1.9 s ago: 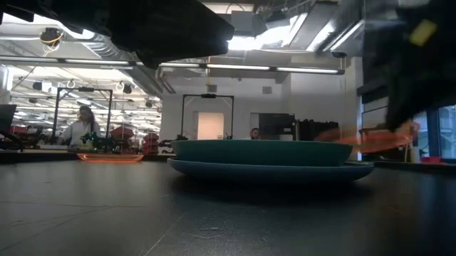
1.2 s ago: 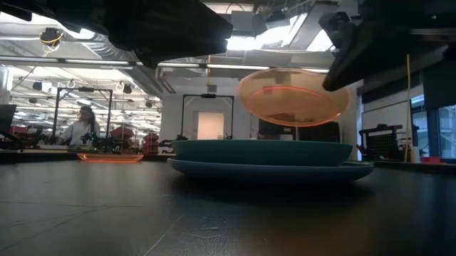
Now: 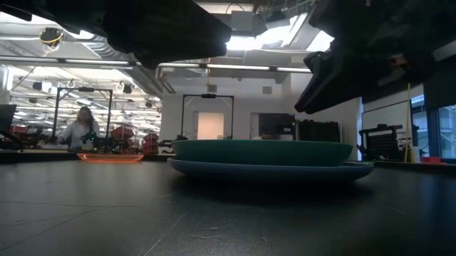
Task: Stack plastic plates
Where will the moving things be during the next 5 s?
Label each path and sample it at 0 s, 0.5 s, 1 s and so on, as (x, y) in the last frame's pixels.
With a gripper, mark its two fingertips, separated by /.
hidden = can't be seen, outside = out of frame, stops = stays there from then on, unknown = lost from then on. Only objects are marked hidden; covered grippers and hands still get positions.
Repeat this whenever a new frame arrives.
translucent green plate: (336, 164) (336, 164) (336, 164) (336, 164) (336, 164) hidden hidden (295, 124) (281, 100) hidden hidden
right gripper: (296, 107)/(309, 113) (316, 72)/(325, 78) (321, 107)/(324, 112) (325, 146)/(331, 148) (322, 159)/(329, 163) (322, 159)/(328, 163) (323, 155)/(327, 158) (304, 115)/(308, 119) (302, 89)/(309, 94) (304, 92)/(317, 95) (306, 94)/(325, 96)

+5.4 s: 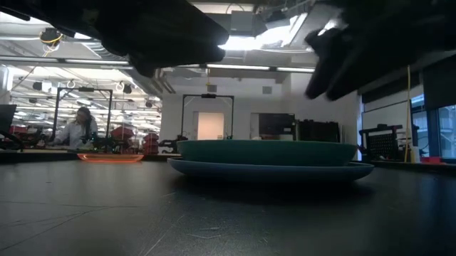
translucent blue plate: hidden hidden hidden hidden hidden (13, 162) (151, 102) (250, 86) hidden hidden hidden
left gripper: (229, 36)/(223, 55) (206, 41)/(202, 65) outside outside outside outside outside (257, 57)/(253, 60) (256, 74)/(250, 79) (192, 85)/(186, 88) (132, 129)/(126, 129)
right gripper: (307, 96)/(331, 97) (365, 98)/(413, 102) (370, 106)/(402, 116) (358, 98)/(384, 109) (358, 99)/(382, 110) (360, 106)/(384, 118) (358, 106)/(381, 117) (357, 105)/(379, 117) stops

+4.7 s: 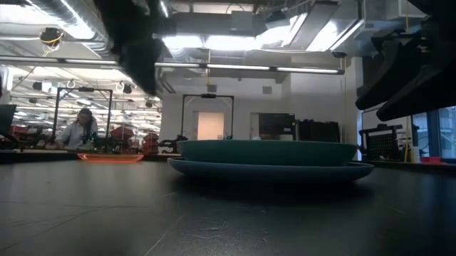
translucent orange plate: (110, 157) (110, 157) (110, 157) (106, 156) (180, 127) (256, 99) hidden hidden hidden hidden hidden
left gripper: (158, 94)/(152, 95) (120, 147)/(114, 146) (122, 160)/(116, 154) (119, 161)/(116, 156) (188, 111)/(185, 114) (252, 69)/(249, 74) (255, 69)/(251, 78) (218, 66)/(216, 73) (166, 51)/(167, 62) (132, 56)/(136, 67) (123, 63)/(126, 72)
right gripper: (357, 105)/(378, 117) (355, 104)/(375, 115) (358, 107)/(377, 115) (359, 109)/(378, 117) (359, 109)/(378, 117) (361, 111)/(382, 119) (363, 103)/(389, 104) (347, 66)/(366, 76) (344, 50)/(362, 67) (358, 58)/(372, 73) (365, 65)/(366, 73)

